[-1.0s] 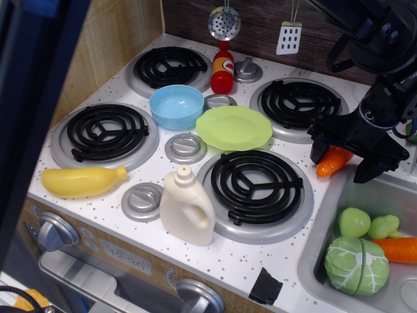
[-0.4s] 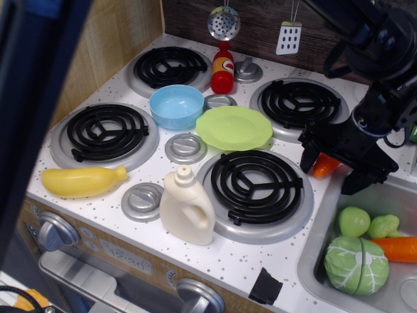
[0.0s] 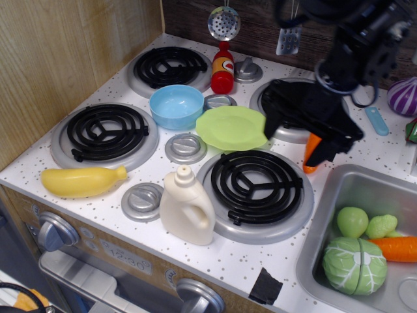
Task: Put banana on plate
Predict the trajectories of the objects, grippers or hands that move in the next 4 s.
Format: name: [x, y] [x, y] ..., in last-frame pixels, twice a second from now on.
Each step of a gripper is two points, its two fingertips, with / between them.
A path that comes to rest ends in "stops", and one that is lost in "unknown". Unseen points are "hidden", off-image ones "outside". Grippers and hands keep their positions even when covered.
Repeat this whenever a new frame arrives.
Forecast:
yellow toy banana: [82, 181] [82, 181] [82, 181] [82, 181] [79, 186] [76, 184] [76, 171] [143, 138] [208, 113]
black robot gripper: [268, 136]/[311, 165] [182, 117]/[213, 151] [127, 136]/[147, 171] [87, 154]/[104, 186] [70, 175]/[86, 209] [77, 174]/[90, 204] [89, 164]/[101, 188] [152, 130]/[168, 153] [210, 104]/[228, 126]

